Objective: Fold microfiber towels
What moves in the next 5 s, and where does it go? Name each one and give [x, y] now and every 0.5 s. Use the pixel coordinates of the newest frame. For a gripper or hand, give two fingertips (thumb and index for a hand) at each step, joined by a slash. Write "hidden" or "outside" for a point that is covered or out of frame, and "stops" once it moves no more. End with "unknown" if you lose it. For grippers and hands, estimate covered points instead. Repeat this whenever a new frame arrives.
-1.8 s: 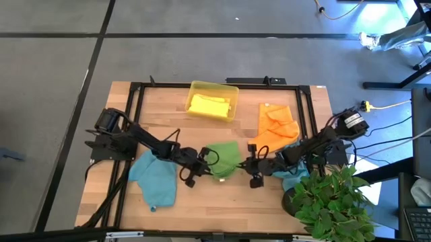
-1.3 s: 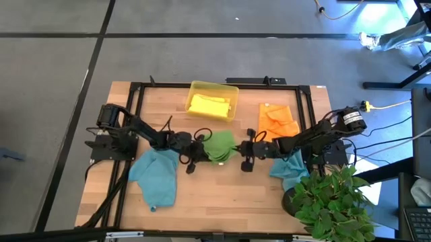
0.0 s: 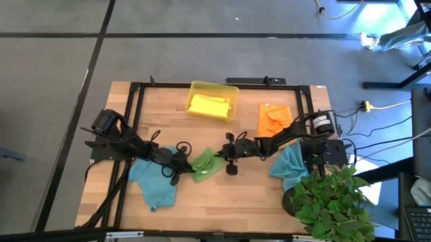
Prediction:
robot's left gripper: [196, 172]/[196, 172] [196, 171]/[195, 175] [196, 169]/[194, 174] [196, 169]/[194, 174] [197, 169]/[195, 174] [202, 164]/[202, 168] [203, 157]/[203, 162] [202, 153]/[202, 158] [196, 149]/[197, 154] [195, 153]/[196, 157] [202, 154]/[203, 158]
robot's right gripper: [214, 155]/[214, 155] [212, 155]/[212, 154] [209, 155]/[209, 150] [206, 162]/[205, 151] [212, 161]/[211, 155] [212, 157]/[211, 154] [213, 151]/[212, 149] [213, 150]/[212, 147] [210, 173]/[206, 162] [211, 173]/[206, 163] [212, 175]/[207, 166]

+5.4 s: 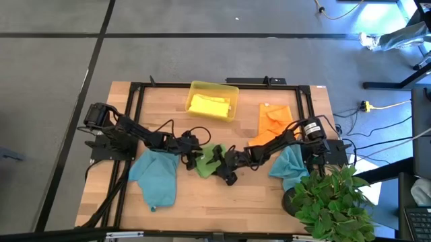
green microfiber towel: [209, 160] [209, 159] [208, 157] [208, 152] stops
robot's left gripper: [202, 150]/[203, 155] [204, 152]/[204, 156] [204, 160]/[203, 164] [200, 160]/[198, 169] [202, 157]/[200, 170] [204, 155]/[203, 168] [203, 158]/[203, 164] [203, 159]/[203, 159] stops
robot's right gripper: [213, 174]/[209, 164] [211, 167]/[211, 166] [210, 165]/[210, 164] [209, 161]/[209, 160] [208, 160]/[207, 159] [207, 159]/[207, 159] [207, 159]/[207, 159] [212, 165]/[210, 156] [219, 160]/[217, 150] [223, 154]/[222, 146] [224, 153]/[223, 146]

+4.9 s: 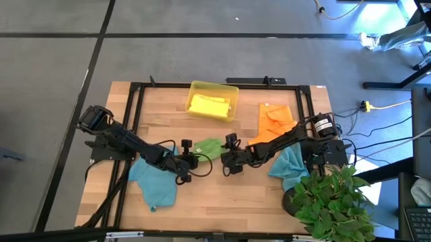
green microfiber towel: [209, 150] [209, 150] [211, 149] [214, 119] [216, 97] [217, 88] [216, 96] [213, 105] [214, 110] stops
hand on the left: outside outside outside outside [164, 233]/[151, 227] [171, 213]/[154, 210] [167, 213]/[152, 211] [156, 227]/[142, 221] [148, 232]/[136, 227] outside outside
robot's left gripper: [200, 159]/[200, 159] [201, 159]/[201, 159] [203, 155]/[203, 155] [204, 118]/[204, 118] [204, 93]/[204, 93] [209, 80]/[209, 80] [205, 91]/[205, 92] [197, 99]/[197, 103] [196, 97]/[196, 102] [202, 106]/[200, 111] [218, 134]/[217, 137]
robot's right gripper: [225, 153]/[223, 146] [223, 152]/[222, 148] [224, 149]/[224, 149] [230, 118]/[230, 118] [230, 97]/[230, 96] [231, 89]/[231, 89] [229, 99]/[229, 99] [226, 114]/[225, 111] [225, 121]/[224, 115] [227, 120]/[225, 112] [236, 101]/[236, 96]

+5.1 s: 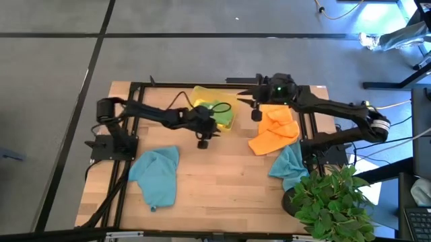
green microfiber towel: [215, 113] [219, 106] [221, 103] stops
orange microfiber towel: [274, 129] [274, 129] [274, 129] [274, 129] [274, 129] [267, 128] [260, 128] [257, 130] stops
translucent yellow plastic bin: [213, 108] [215, 102] [216, 99] stops
folded yellow towel: [211, 114] [213, 107] [215, 104] stops
robot's left gripper: [220, 133]/[219, 136] [226, 118]/[226, 121] [232, 125]/[231, 128] [227, 127]/[226, 130] [222, 128]/[221, 131] [222, 130]/[221, 133] [226, 123]/[225, 128] [238, 111]/[237, 122] [239, 109]/[238, 120] [243, 111]/[242, 121] [243, 117]/[242, 117]
robot's right gripper: [238, 99]/[238, 95] [247, 105]/[247, 103] [263, 116]/[264, 113] [269, 124]/[272, 117] [270, 121]/[274, 115] [268, 117]/[268, 117] [253, 109]/[253, 109] [246, 118]/[246, 118] stops

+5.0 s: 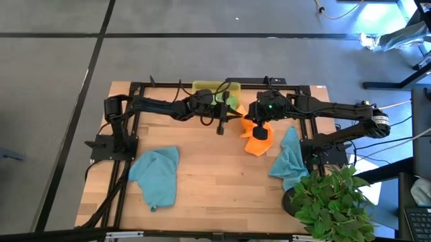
orange microfiber towel: [256, 130] [239, 131] [227, 122] [224, 108] [222, 103] [222, 103] [222, 101] [222, 100] [225, 99] [222, 102] [217, 105]
robot's left gripper: [243, 117]/[242, 117] [235, 108]/[235, 108] [231, 94]/[231, 94] [231, 80]/[231, 80] [227, 73]/[227, 73] [227, 73]/[227, 73] [228, 69]/[228, 69] [228, 68]/[228, 68] [230, 73]/[230, 73] [224, 69]/[224, 69] [210, 66]/[210, 66]
robot's right gripper: [245, 119]/[245, 118] [246, 122]/[247, 116] [241, 117]/[243, 110] [231, 131]/[231, 124] [218, 137]/[216, 130] [208, 132]/[207, 120] [205, 131]/[203, 123] [206, 121]/[204, 114] [213, 107]/[212, 101] [208, 116]/[208, 116] [215, 130]/[215, 130]

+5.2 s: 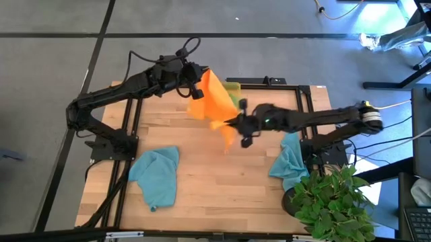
orange microfiber towel: [215, 106] [226, 118] [229, 134] [228, 140] [227, 141] [227, 141] [227, 141] [227, 141] [226, 139] [219, 131] [212, 116]
robot's left gripper: [208, 68]/[208, 68] [205, 98]/[205, 98] [196, 137]/[196, 137] [199, 149]/[199, 149] [199, 143]/[199, 143] [201, 143]/[201, 143] [201, 143]/[201, 143] [201, 143]/[201, 143] [201, 142]/[201, 142] [197, 128]/[197, 128] [179, 92]/[179, 92]
robot's right gripper: [224, 123]/[224, 123] [244, 121]/[244, 121] [247, 139]/[247, 139] [252, 127]/[252, 125] [248, 128]/[250, 119] [234, 128]/[236, 120] [229, 128]/[232, 120] [233, 128]/[234, 124] [234, 128]/[234, 128] [240, 113]/[240, 113] [251, 91]/[251, 91]

